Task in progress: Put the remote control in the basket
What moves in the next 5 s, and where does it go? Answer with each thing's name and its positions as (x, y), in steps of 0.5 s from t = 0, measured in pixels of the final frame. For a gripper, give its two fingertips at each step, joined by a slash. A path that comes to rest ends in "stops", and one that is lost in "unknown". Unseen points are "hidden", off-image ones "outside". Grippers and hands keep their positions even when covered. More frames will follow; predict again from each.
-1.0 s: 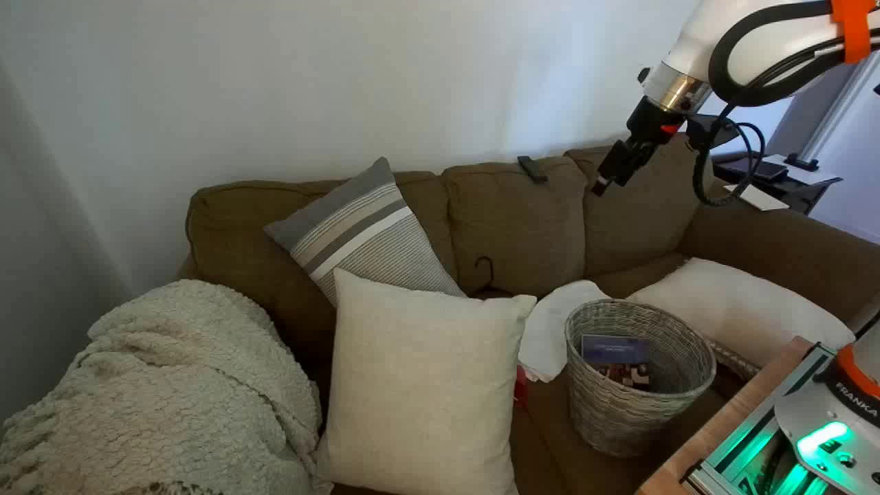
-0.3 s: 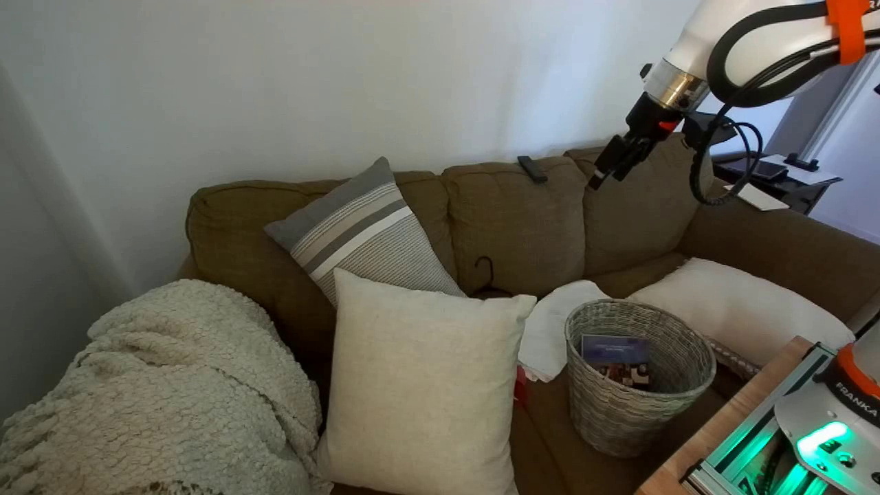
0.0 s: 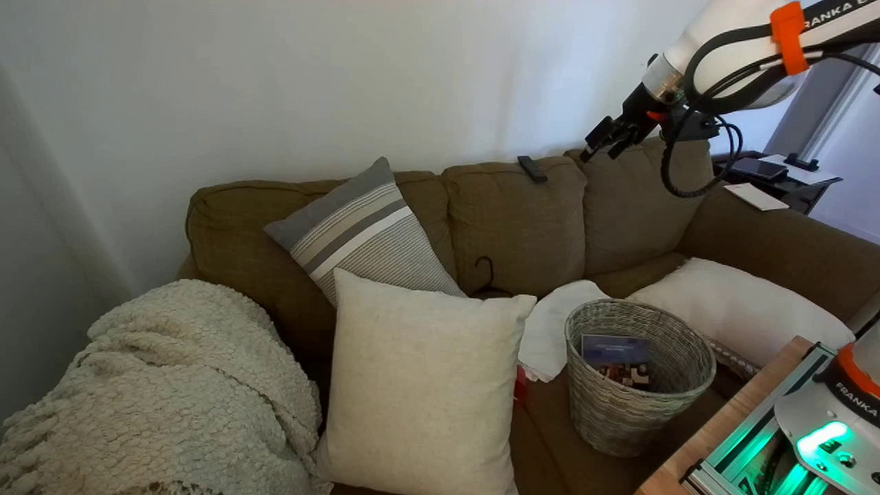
black remote control: (532, 169) (532, 169) (532, 169) (532, 169) (532, 169) (532, 169) (532, 169) (532, 169) (531, 169) (526, 164) (522, 144)
gripper: (609, 157)/(584, 161) (601, 141)/(576, 142) (603, 133)/(579, 131) (603, 130)/(579, 128) (609, 146)/(585, 144) (569, 160)/(546, 158) (558, 160)/(536, 159) (550, 173)/(528, 174) (546, 182)/(531, 183) (541, 179)/(530, 181) (536, 156)/(525, 157)

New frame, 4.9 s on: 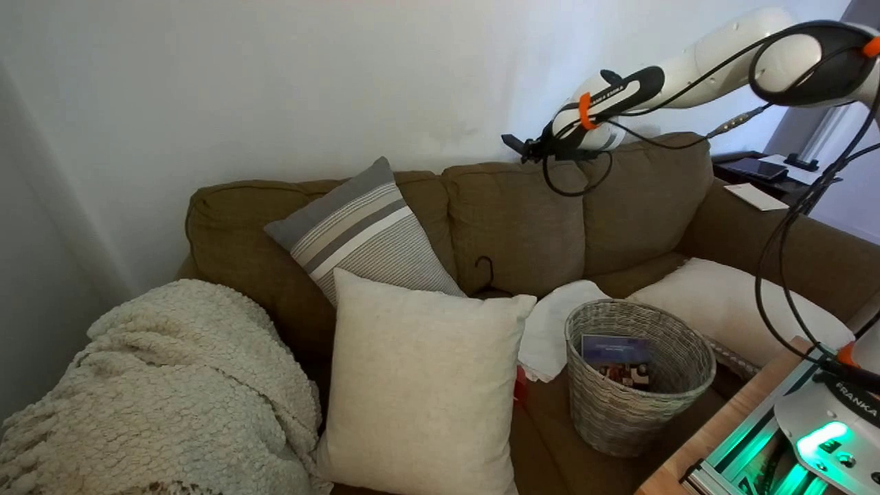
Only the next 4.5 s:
black remote control: (518, 146) (544, 131) (565, 134) (573, 139) (575, 140) (571, 171) (600, 212) (636, 249) (652, 283) (657, 302)
gripper: (535, 161)/(523, 161) (559, 144)/(546, 142) (585, 151)/(572, 149) (599, 159)/(585, 156) (597, 161)/(583, 158) (595, 183)/(582, 180) (628, 222)/(617, 216) (683, 250)/(670, 240) (690, 287)/(672, 276) (697, 305)/(663, 285)

